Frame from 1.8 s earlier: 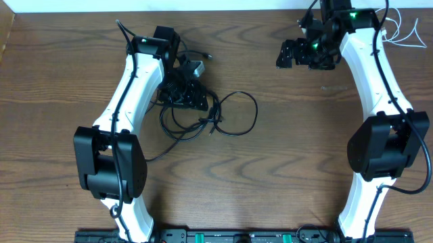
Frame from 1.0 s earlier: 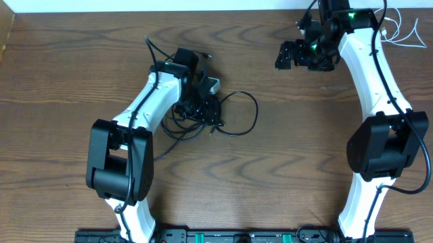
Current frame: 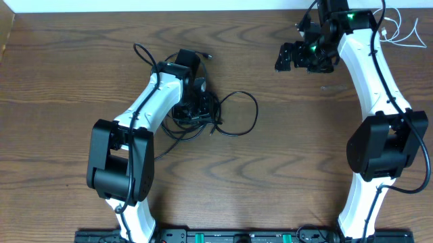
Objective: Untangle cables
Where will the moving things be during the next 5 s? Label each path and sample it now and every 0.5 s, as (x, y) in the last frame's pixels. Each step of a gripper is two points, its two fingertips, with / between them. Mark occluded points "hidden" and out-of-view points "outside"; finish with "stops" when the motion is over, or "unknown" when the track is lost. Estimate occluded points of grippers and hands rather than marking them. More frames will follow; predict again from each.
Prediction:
tangled black cables: (198, 113) (198, 113) (198, 113) (199, 113) (197, 103) (193, 88) (187, 84) (181, 80) (178, 77) (179, 76) (181, 75)
robot's left gripper: (198, 122)/(213, 120) (196, 131)/(209, 127) (197, 131)/(208, 127) (199, 132)/(204, 129) (202, 121)/(203, 120) (198, 59)/(199, 59) (189, 61)/(190, 61) (180, 60)/(182, 59) (176, 57)/(177, 57) (136, 62)/(137, 61) (93, 76)/(94, 76)
robot's right gripper: (276, 67)/(305, 70) (276, 67)/(305, 70) (275, 68)/(304, 70) (275, 68)/(304, 71) (274, 69)/(303, 71) (252, 63)/(272, 64) (242, 48)/(260, 47) (219, 76)/(241, 68) (206, 80)/(226, 75) (264, 78)/(264, 78) (288, 77)/(288, 77)

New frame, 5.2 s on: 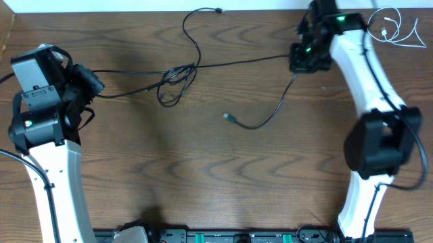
tangled black cables: (181, 74) (167, 92) (164, 94) (167, 87) (168, 84) (171, 90) (177, 105) (183, 119) (182, 129) (178, 127) (185, 118)
robot's left gripper: (85, 79)/(86, 78) (78, 83)/(79, 82) (107, 60)/(108, 59) (143, 17)/(144, 17) (149, 21)/(149, 21) (152, 24)/(152, 24) (153, 26)/(153, 25) (121, 61)/(122, 60) (90, 82)/(91, 81) (122, 52)/(123, 52) (139, 33)/(139, 33)
robot's right gripper: (296, 68)/(296, 68) (367, 37)/(367, 37) (339, 44)/(343, 44) (267, 49)/(286, 45) (199, 72)/(213, 53) (167, 93)/(175, 70) (175, 71)/(175, 71) (232, 62)/(232, 62) (271, 61)/(271, 61) (267, 56)/(270, 54) (206, 74)/(216, 64)

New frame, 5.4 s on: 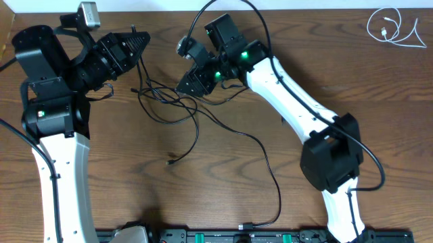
tangled black cables: (189, 111) (189, 111) (190, 109) (192, 108) (214, 100) (231, 96) (245, 93) (252, 105) (254, 107) (246, 119) (235, 132)
robot's left gripper: (147, 36)/(148, 36) (148, 36)/(149, 36) (149, 37)/(149, 36) (149, 37)/(149, 36) (143, 53)/(145, 52) (130, 84)/(141, 75) (147, 91)/(162, 83) (154, 99)/(168, 92) (148, 108)/(162, 102) (138, 109)/(153, 103) (143, 100)/(150, 98)
robot's right gripper: (178, 89)/(187, 78) (165, 92)/(174, 79) (162, 98)/(170, 87) (165, 89)/(165, 89) (187, 84)/(187, 84) (196, 78)/(196, 78) (221, 51)/(221, 51) (243, 53)/(243, 53) (307, 25)/(307, 25) (430, 6)/(430, 6) (388, 28)/(392, 28)

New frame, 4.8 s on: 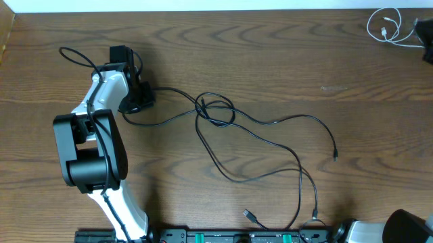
tangled black cables: (235, 132) (235, 132) (235, 132) (235, 132) (235, 132) (235, 132) (236, 132) (240, 133) (241, 130) (242, 123) (242, 118)
robot's left gripper: (141, 107)/(149, 104) (137, 73)/(149, 69) (185, 90)/(197, 88) (189, 104)/(202, 100) (191, 102)/(199, 99) (193, 103)/(196, 102) (196, 95)/(197, 94) (192, 93)/(193, 93) (210, 84)/(211, 84) (216, 67)/(217, 67) (211, 62)/(212, 62)
robot's right gripper: (414, 25)/(414, 25) (361, 33)/(375, 31) (355, 45)/(371, 44) (347, 47)/(363, 46) (346, 48)/(363, 47) (343, 48)/(360, 48) (333, 51)/(351, 50) (296, 55)/(313, 49) (278, 61)/(294, 55) (243, 70)/(256, 64) (208, 85)/(218, 79)

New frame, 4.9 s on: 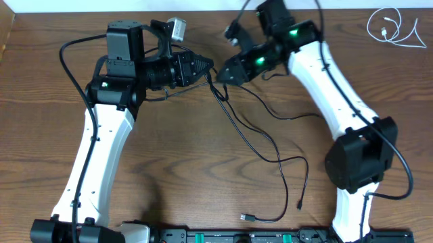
tangled black cables: (242, 118) (244, 115) (245, 109) (256, 91) (250, 84) (302, 87) (265, 82) (240, 82) (239, 83) (239, 85) (233, 90)
robot's left gripper: (211, 62)/(212, 62) (213, 58)/(214, 58) (206, 51)/(206, 51) (151, 65)/(151, 65) (101, 90)/(102, 89) (38, 104)/(39, 103) (73, 87)/(74, 86) (125, 83)/(131, 80) (161, 80)/(175, 76) (213, 70)/(227, 70) (229, 72)/(242, 74)
robot's right gripper: (215, 80)/(225, 74) (208, 83)/(221, 79) (227, 83)/(238, 81) (274, 73)/(277, 73) (284, 72)/(284, 72) (359, 74)/(359, 74) (285, 68)/(285, 68) (256, 69)/(256, 69) (256, 71)/(257, 70) (254, 73)/(255, 73) (246, 79)/(246, 79)

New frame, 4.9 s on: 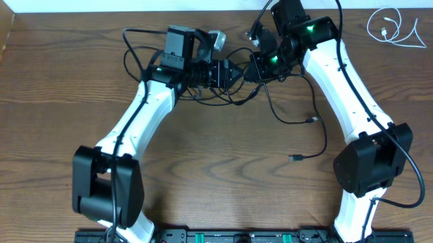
tangled black cables: (237, 91) (219, 87) (202, 82) (203, 93) (214, 103) (214, 105) (214, 110) (206, 106) (210, 109) (211, 110) (212, 112)
robot's left gripper: (229, 70)/(242, 72) (229, 77)/(230, 77) (183, 61)/(184, 61) (196, 68)/(197, 68) (212, 81)/(213, 81) (213, 82)/(214, 82) (210, 80)/(211, 80) (193, 77)/(194, 77) (202, 82)/(203, 83) (202, 86)/(203, 86) (202, 86)/(203, 87)
robot's right gripper: (246, 78)/(246, 78) (247, 79)/(248, 79) (267, 71)/(271, 71) (236, 56)/(247, 52) (220, 58)/(229, 52) (213, 63)/(220, 59) (225, 67)/(225, 67) (240, 62)/(255, 60) (221, 64)/(238, 65) (212, 67)/(227, 68) (209, 77)/(220, 78)

